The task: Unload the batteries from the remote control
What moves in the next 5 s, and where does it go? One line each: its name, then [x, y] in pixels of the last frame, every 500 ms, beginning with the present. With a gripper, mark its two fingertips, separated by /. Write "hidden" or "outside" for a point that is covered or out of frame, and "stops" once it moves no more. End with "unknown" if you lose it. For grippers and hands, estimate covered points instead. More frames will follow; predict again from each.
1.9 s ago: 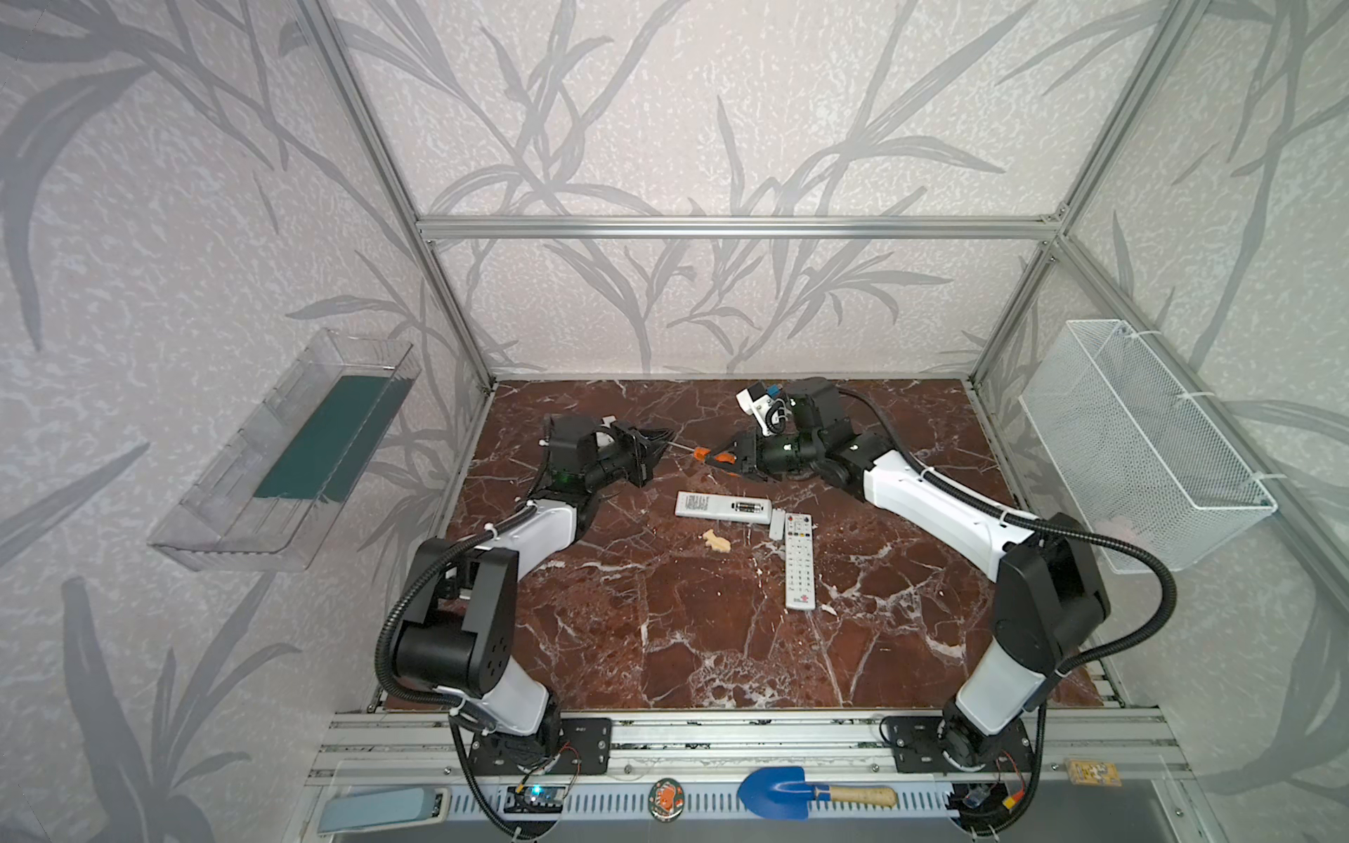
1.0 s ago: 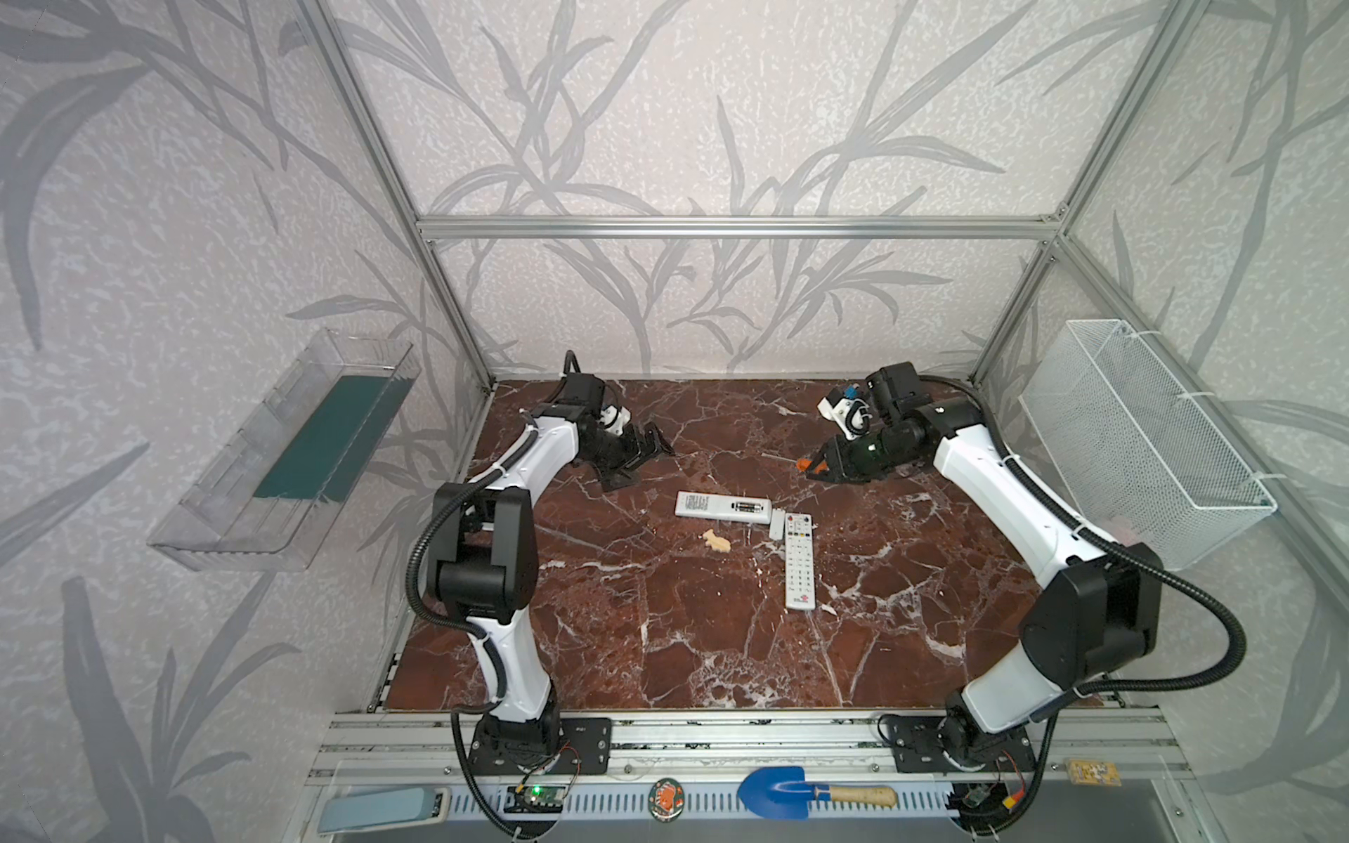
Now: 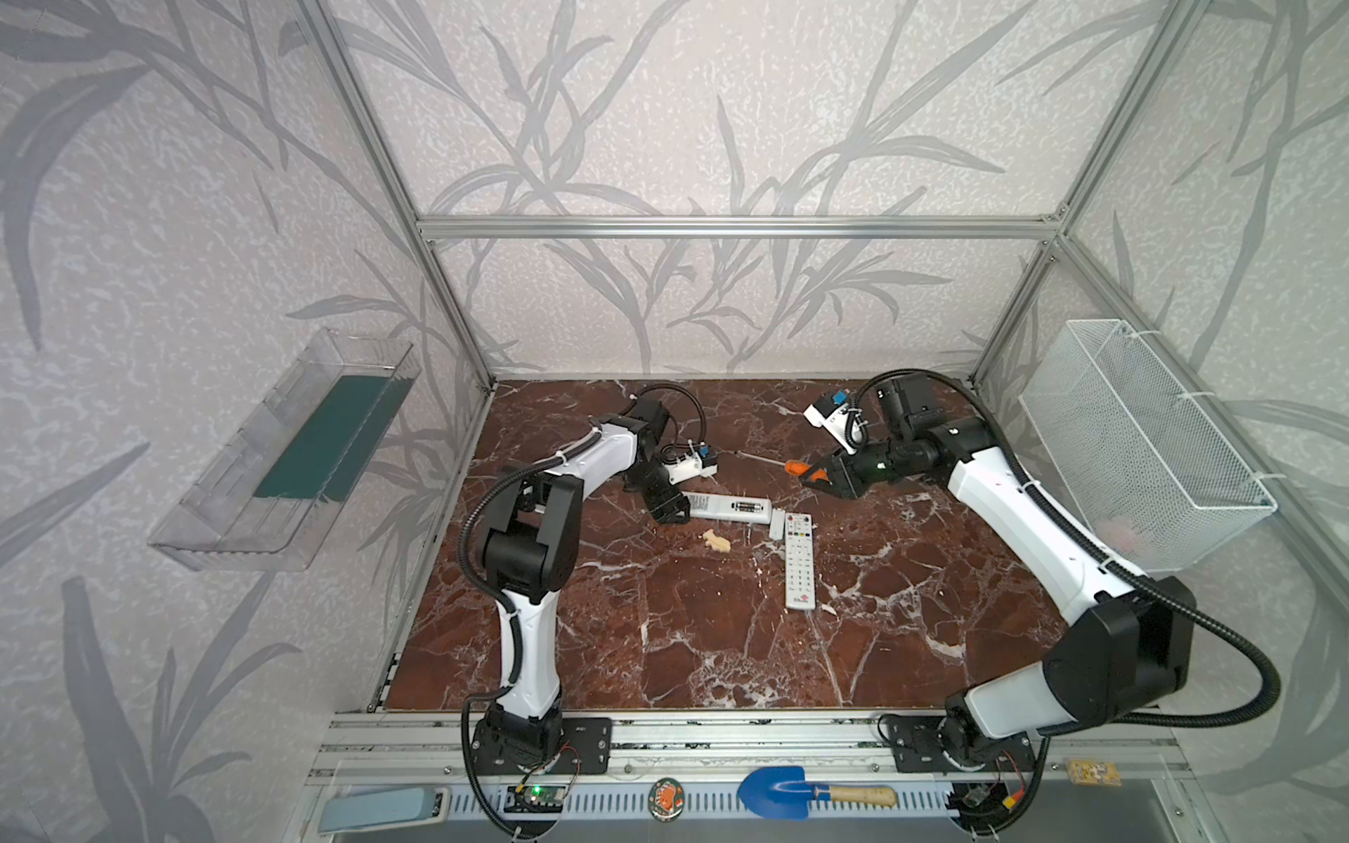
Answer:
orange-handled screwdriver: [786, 466] [782, 468] [782, 468] [782, 468] [777, 475] [778, 477] [788, 479] [801, 491] [792, 507] stops
robot's left gripper: [675, 493]/[687, 520] [679, 492]/[689, 520] [683, 484]/[692, 513] [690, 494]/[697, 525] [689, 502]/[695, 525] [688, 500]/[695, 525] [689, 503]/[696, 523] [682, 516]/[687, 537] stops
robot's right gripper: [800, 481]/[807, 475] [797, 484]/[804, 477] [796, 484]/[803, 477] [794, 484]/[801, 478] [788, 491]/[796, 486] [789, 492]/[796, 486] [807, 487]/[815, 482] [822, 503]/[830, 494] [807, 513]/[813, 503] stops

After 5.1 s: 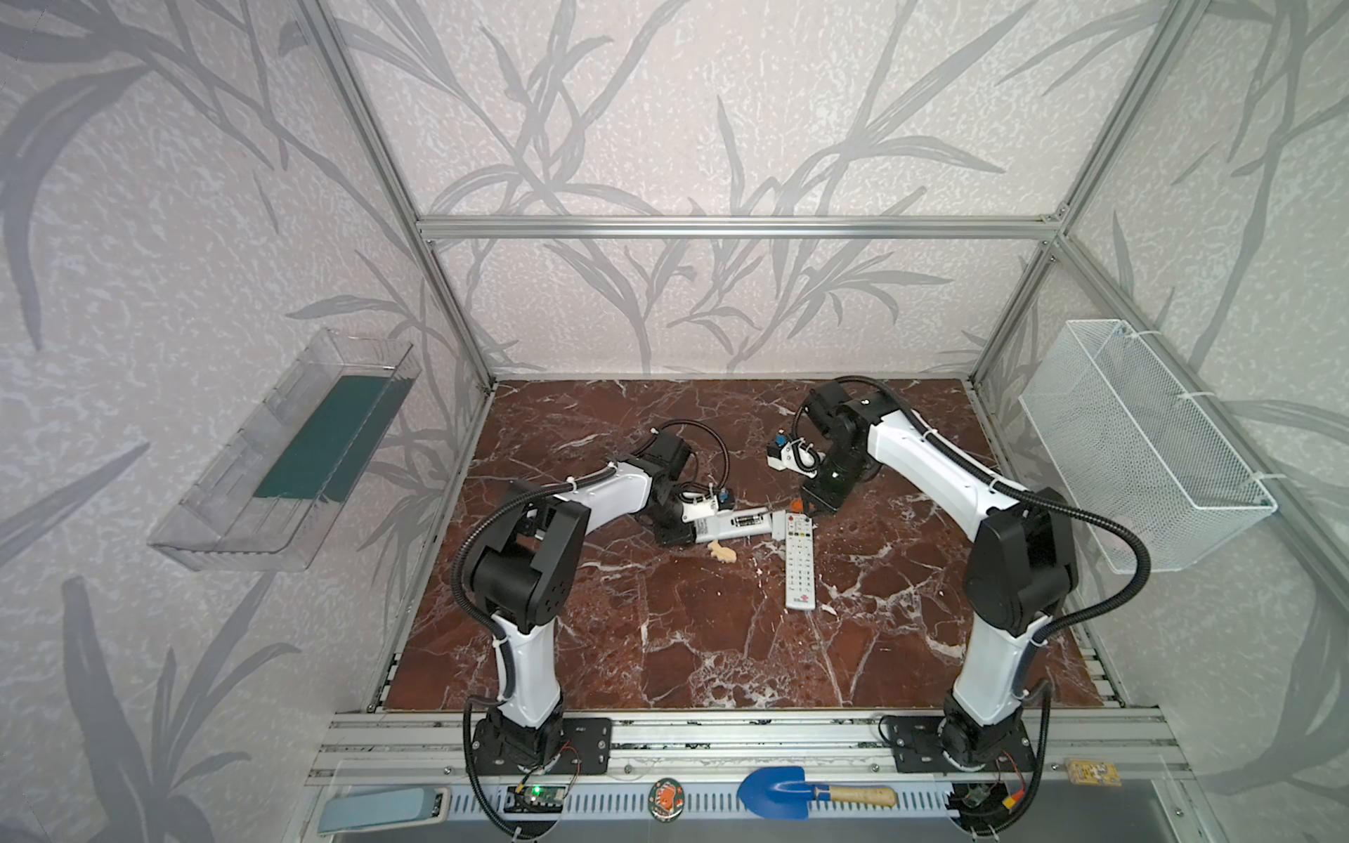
orange-handled screwdriver: [793, 508] [795, 508] [795, 508] [784, 516] [788, 518] [793, 510] [792, 511] [790, 512] [793, 512] [786, 520] [779, 553]
small black battery: [744, 523] [744, 523] [744, 523] [744, 523] [744, 523] [744, 523] [744, 523] [744, 523] [744, 523] [744, 531] [755, 565]
robot's right gripper: [807, 515]/[813, 506] [805, 514]/[813, 507] [805, 518]/[813, 512] [794, 526]/[802, 521] [802, 528]/[811, 522] [808, 517]/[817, 510] [805, 523]/[813, 516] [802, 524]/[811, 517] [801, 523]/[810, 517] [794, 527]/[803, 521] [791, 566]/[800, 560]

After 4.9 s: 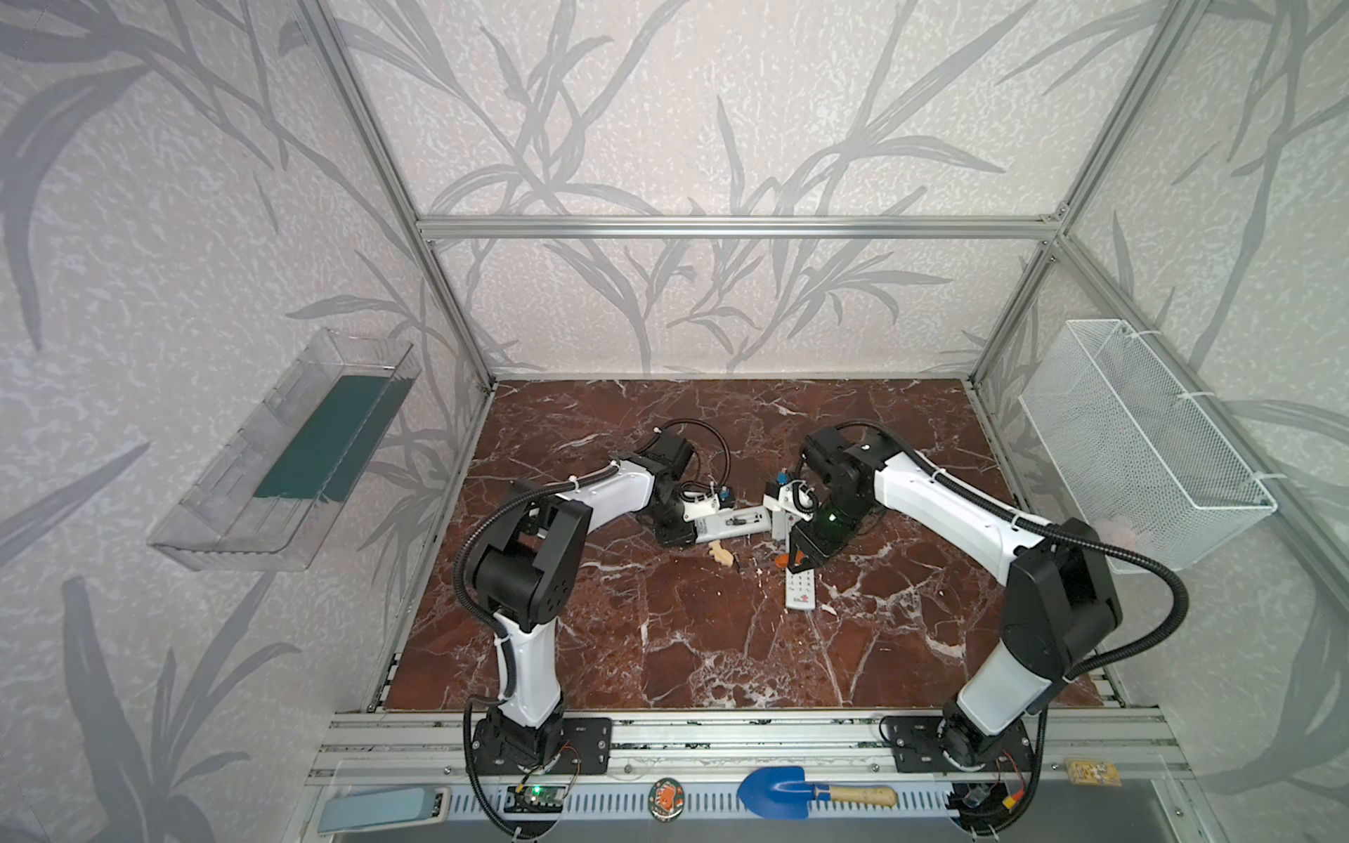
orange-handled screwdriver: [778, 561] [782, 523] [782, 511] [784, 516] [784, 516] [776, 514] [779, 527] [786, 512] [804, 475] [808, 433] [795, 420]
small black battery: [742, 518] [742, 518] [742, 518] [742, 518] [742, 518] [742, 521] [736, 546] stops
robot's left gripper: [687, 523]/[691, 544] [687, 523]/[691, 544] [687, 523]/[691, 544] [687, 523]/[691, 544] [687, 523]/[691, 544] [687, 523]/[691, 544] [687, 523]/[691, 544] [686, 523]/[691, 544] [673, 498]/[689, 541] [646, 434]/[691, 440] [733, 427]/[741, 397]
robot's right gripper: [791, 570]/[800, 564] [793, 514]/[802, 508] [794, 519]/[803, 513] [797, 526]/[806, 520] [795, 526]/[804, 520] [785, 529]/[794, 523] [792, 538]/[800, 531] [798, 520]/[808, 515] [815, 490]/[825, 487] [816, 448]/[827, 447] [789, 438]/[800, 437]

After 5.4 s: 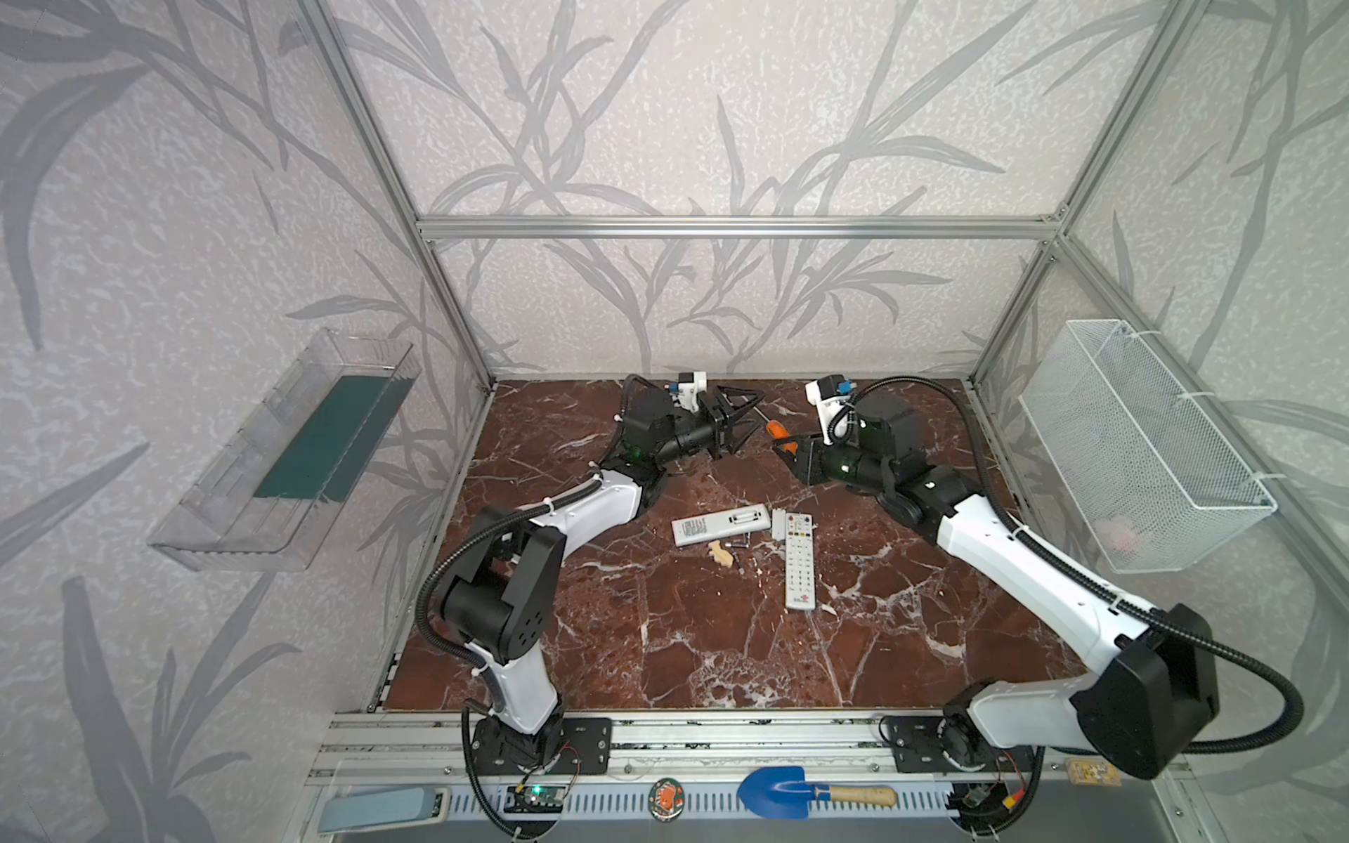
orange-handled screwdriver: [774, 426] [774, 424] [777, 425] [774, 442] [736, 475] [698, 507] [664, 538] [644, 557] stops
robot's left gripper: [761, 417]/[764, 393] [778, 418]/[781, 400] [789, 423]/[792, 413] [788, 431]/[791, 424] [741, 470]/[748, 464] [694, 505]/[704, 502] [649, 538]/[660, 539] [640, 558]/[651, 558] [639, 556]/[655, 557] [631, 548]/[657, 547] [640, 528]/[670, 525]
robot's right gripper: [774, 443]/[785, 441] [774, 442]/[785, 440] [775, 440]/[786, 439] [769, 445]/[801, 440] [840, 439]/[879, 450] [813, 473]/[857, 470] [803, 500]/[851, 506] [803, 529]/[849, 533] [809, 542]/[854, 546] [797, 556]/[838, 559] [785, 565]/[827, 562]

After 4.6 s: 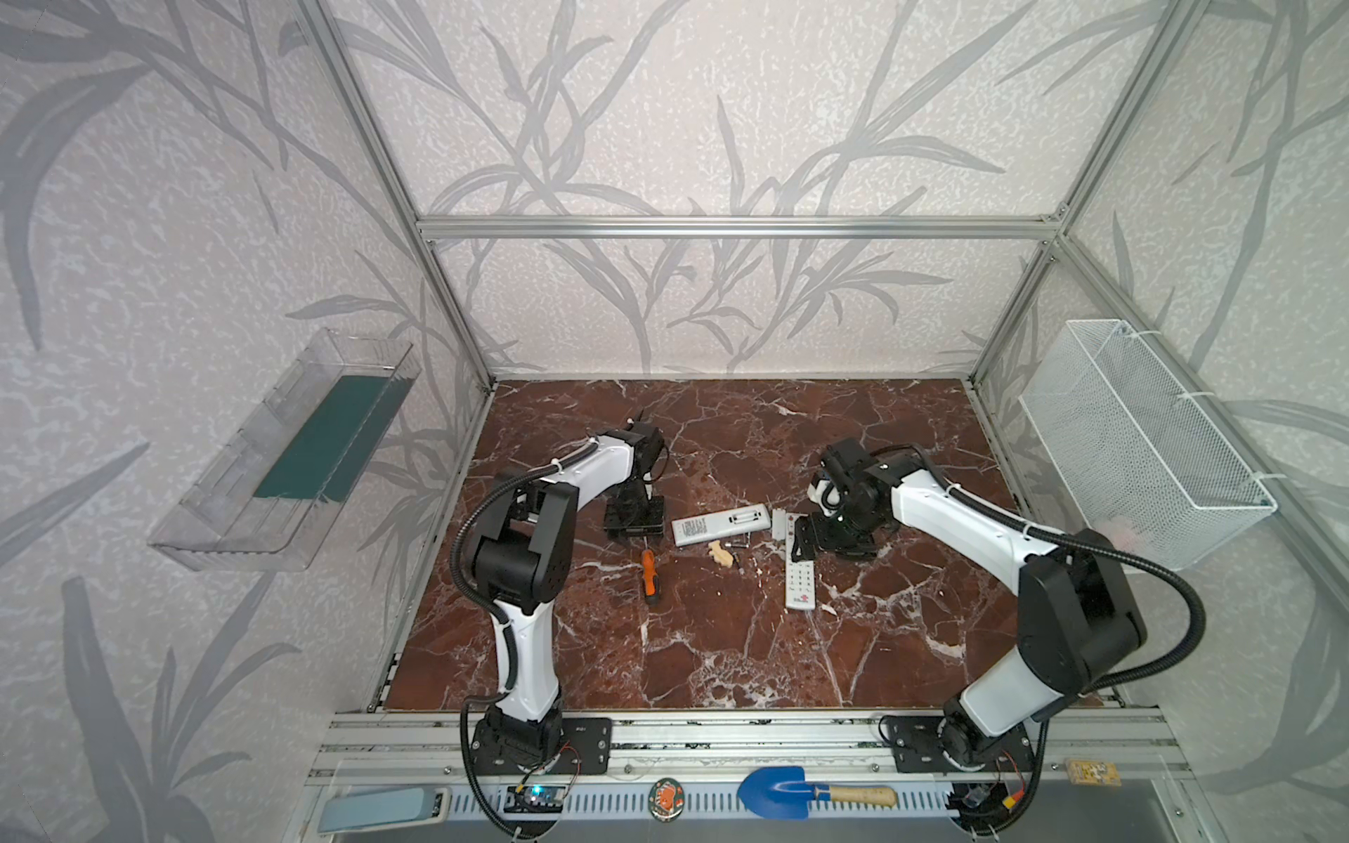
white remote with grey buttons: [799, 561] [799, 561] [799, 561] [806, 559] [805, 491] [777, 453] [774, 441] [774, 438] [774, 443] [760, 468] [743, 502]
robot's left gripper: [632, 545]/[659, 544] [641, 526]/[671, 522] [641, 521]/[672, 517] [642, 521]/[674, 516] [681, 479]/[715, 467] [745, 412]/[756, 382] [775, 411]/[780, 383] [780, 408]/[782, 390] [782, 408]/[784, 393] [747, 445]/[764, 431] [732, 473]/[753, 460]
robot's right gripper: [793, 559]/[834, 560] [784, 565]/[826, 561] [784, 573]/[822, 569] [796, 583]/[823, 581] [791, 509]/[808, 516] [774, 465]/[776, 477] [771, 452]/[770, 464] [770, 452]/[768, 464] [772, 453]/[772, 466] [779, 475]/[800, 483] [750, 508]/[775, 508]

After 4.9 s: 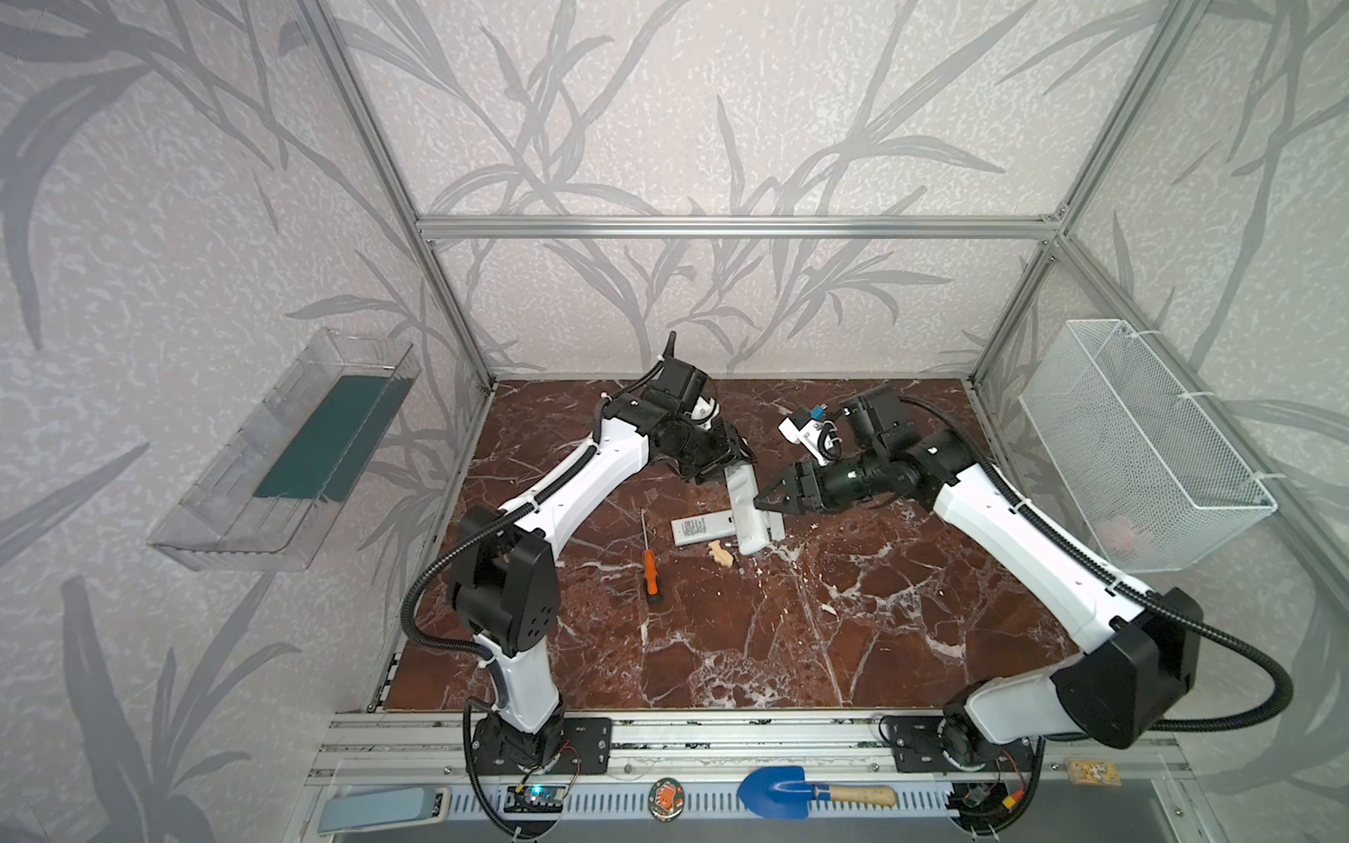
white remote with grey buttons: [744, 502] [741, 502] [741, 495] [764, 473] [759, 480] [752, 494] [752, 497] [762, 510] [775, 527] [786, 542] [785, 542]
robot's left gripper: [734, 472]/[755, 459] [729, 472]/[750, 460] [727, 461]/[749, 450] [715, 457]/[755, 439] [733, 449]/[752, 431] [736, 451]/[746, 438] [741, 452]/[744, 448] [748, 466]/[752, 463] [758, 498]/[764, 497] [768, 509]/[774, 508] [767, 514]/[773, 512]
robot's right gripper: [756, 503]/[781, 504] [739, 520]/[759, 522] [737, 519]/[744, 520] [772, 495]/[776, 499] [766, 510]/[766, 513] [760, 525]/[759, 528] [761, 530]/[760, 533] [813, 482]/[834, 487] [827, 517]/[861, 534] [808, 541]/[842, 568] [799, 545]/[829, 570]

